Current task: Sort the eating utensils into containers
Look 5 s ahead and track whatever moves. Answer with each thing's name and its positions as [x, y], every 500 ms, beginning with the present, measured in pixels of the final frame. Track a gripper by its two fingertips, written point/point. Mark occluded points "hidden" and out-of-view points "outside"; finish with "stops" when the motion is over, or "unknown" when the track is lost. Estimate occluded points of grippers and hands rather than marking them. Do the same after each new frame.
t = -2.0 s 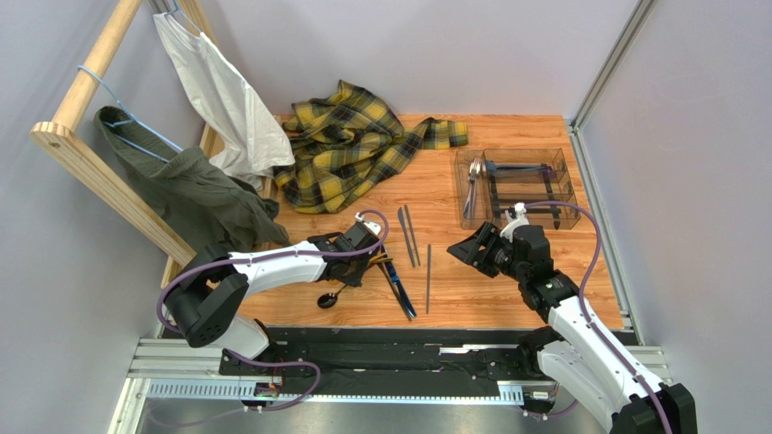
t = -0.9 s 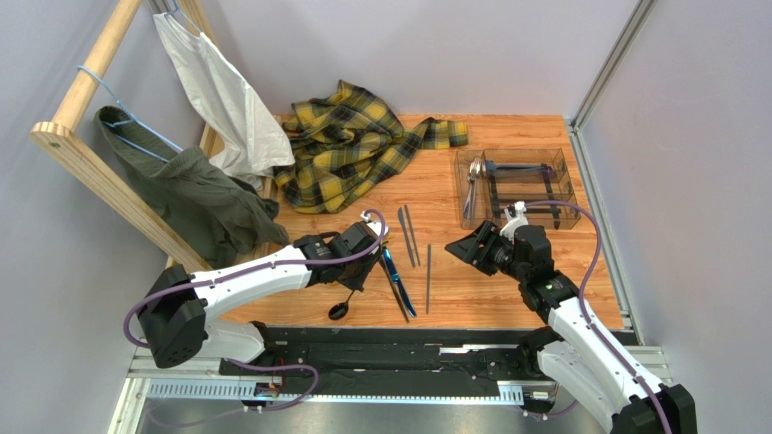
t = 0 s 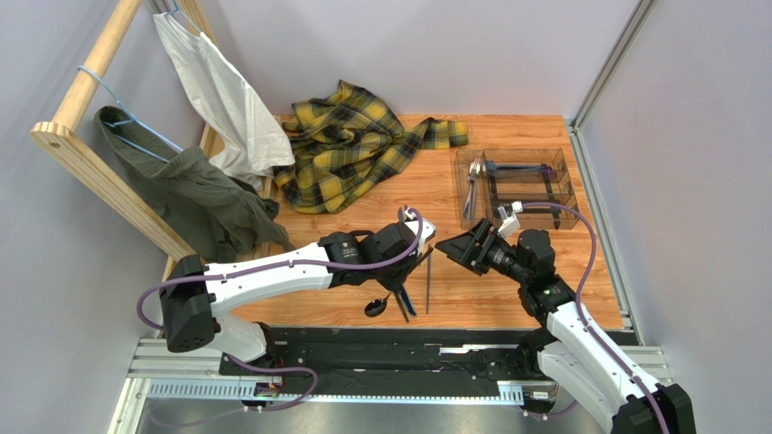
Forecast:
black spoon: [396, 286] [405, 283] [407, 285] [410, 284] [413, 286] [418, 286] [421, 283] [418, 247] [445, 194] [490, 155] [514, 141]
robot's left gripper: [404, 279]/[404, 279] [414, 274]/[414, 274] [415, 278]/[415, 278] [413, 274]/[417, 276] [397, 262]/[421, 280] [369, 256]/[393, 266] [345, 266]/[368, 276] [342, 267]/[364, 279] [332, 263]/[355, 276] stops
robot's right gripper: [436, 244]/[447, 253] [432, 248]/[439, 255] [426, 254]/[427, 254] [431, 251]/[431, 251] [435, 253]/[435, 253] [439, 257]/[439, 257] [441, 255]/[441, 255] [441, 216]/[441, 216] [473, 165]/[473, 165] [526, 132]/[526, 132] [552, 125]/[552, 125]

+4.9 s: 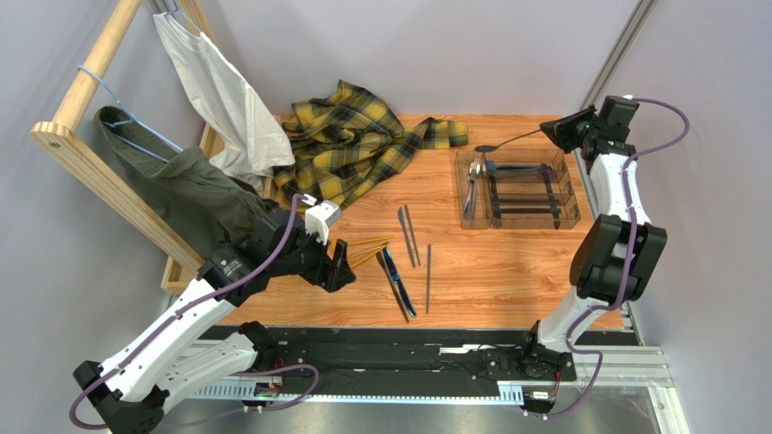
black spoon: [511, 140] [521, 143] [528, 150] [527, 156] [524, 164] stops
robot's left gripper: [333, 263]/[355, 277] [331, 261]/[354, 275] [331, 262]/[354, 276] [332, 262]/[355, 276] [332, 262]/[355, 276] [331, 261]/[355, 275] [329, 261]/[354, 274] [328, 262]/[354, 273] [335, 266]/[361, 274] [347, 257]/[366, 264] [359, 258]/[361, 259]
robot's right gripper: [545, 125]/[545, 125] [553, 134]/[553, 134] [561, 138]/[561, 138] [557, 146]/[557, 146] [549, 148]/[553, 160] [562, 124]/[567, 142] [529, 142]/[532, 159] [478, 191]/[485, 203] [459, 213]/[469, 222] [457, 220]/[467, 229] [457, 225]/[468, 233]

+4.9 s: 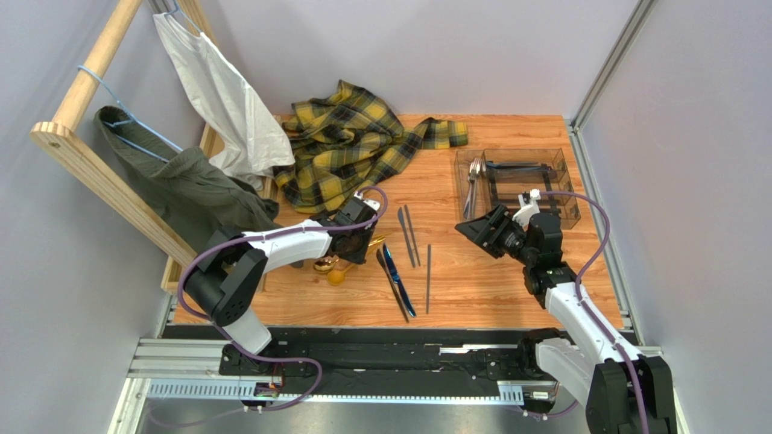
orange plastic spoon: [356, 263] [366, 268] [387, 274] [396, 274] [401, 274] [398, 273] [394, 273] [394, 274] [399, 276] stops
robot's left gripper: [357, 258]/[362, 259] [362, 262]/[362, 262] [394, 268]/[394, 268] [406, 271]/[406, 271] [408, 269]/[408, 269] [405, 267]/[405, 267] [402, 266]/[402, 266] [398, 266]/[400, 267] [376, 251]/[399, 266] [359, 247]/[389, 265] [326, 251]/[357, 270]
robot's right gripper: [457, 225]/[468, 234] [457, 228]/[468, 237] [431, 239]/[443, 246] [416, 243]/[427, 247] [418, 240]/[418, 240] [417, 240]/[422, 242] [414, 242]/[418, 245] [407, 246]/[407, 246] [412, 248]/[412, 248] stops

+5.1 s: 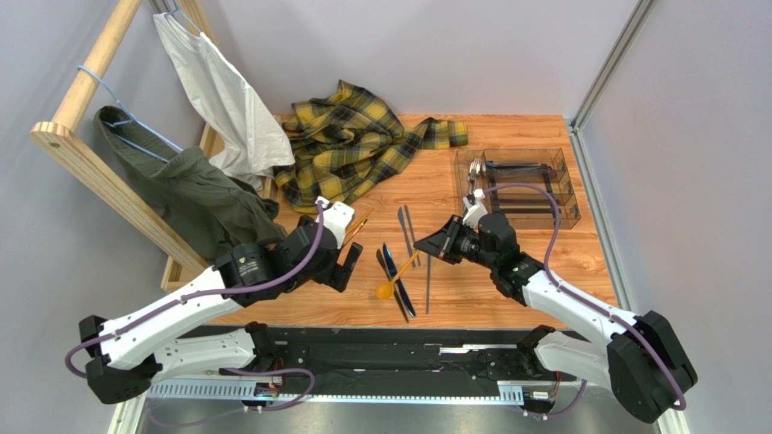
orange plastic spoon: [402, 270] [402, 233] [445, 182] [483, 158] [509, 149] [518, 142] [518, 145] [515, 154] [518, 162] stops
robot's left gripper: [320, 250]/[351, 268] [310, 253]/[342, 271] [307, 258]/[339, 276] stops
robot's right gripper: [415, 244]/[415, 244] [416, 207]/[416, 207] [464, 160]/[464, 160] [506, 134]/[506, 134] [543, 132]/[543, 132] [545, 124]/[545, 124] [542, 133]/[542, 133] [539, 140]/[539, 140] [533, 140]/[541, 153] [553, 115]/[565, 136] [534, 145]/[545, 165]

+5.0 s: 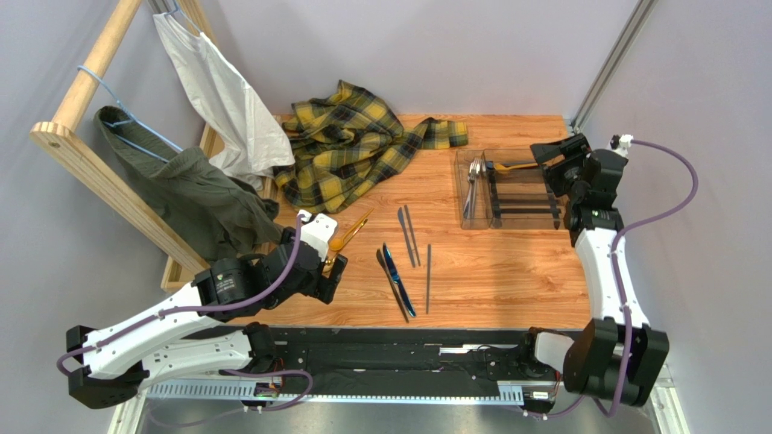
orange plastic spoon: [347, 235] [347, 235] hidden hidden [347, 235] [347, 235] [347, 233] [349, 232] [351, 231] [375, 255] [399, 272]
robot's left gripper: [307, 259]/[340, 277] [309, 259]/[342, 277] [323, 256]/[354, 273] [342, 243]/[372, 257] [348, 226]/[376, 236] [344, 223]/[366, 228] [346, 224]/[361, 227] [354, 225]/[354, 225] [354, 226]/[354, 226] [383, 250]/[383, 250] [410, 268]/[410, 268]
robot's right gripper: [534, 145]/[545, 166] [497, 190]/[511, 205] [488, 217]/[501, 230] [484, 226]/[498, 239] [483, 230]/[496, 241] [482, 233]/[495, 245] [481, 237]/[494, 248] [481, 239]/[494, 250] [477, 241]/[490, 252] [459, 245]/[471, 254] [432, 250]/[443, 259]

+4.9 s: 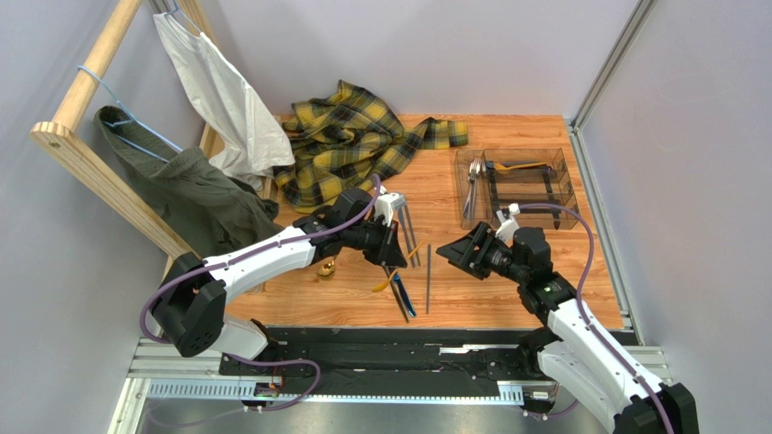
orange plastic spoon: [397, 270] [405, 280] [410, 281] [413, 282] [416, 283] [417, 260] [434, 212] [474, 168] [501, 161] [513, 153] [514, 154]
robot's left gripper: [406, 265]/[406, 265] [416, 276]/[416, 276] [416, 275]/[416, 275] [384, 250]/[406, 264] [345, 249]/[375, 262] [332, 252]/[361, 267] [308, 244]/[340, 261] [303, 244]/[335, 261] stops
robot's right gripper: [437, 250]/[448, 259] [426, 251]/[429, 254] [428, 250]/[428, 250] [431, 252]/[431, 252] [434, 254]/[434, 254] [434, 237]/[434, 237] [448, 179]/[448, 179] [501, 141]/[501, 141] [534, 146]/[534, 146] [545, 139]/[545, 139] [549, 135]/[549, 135]

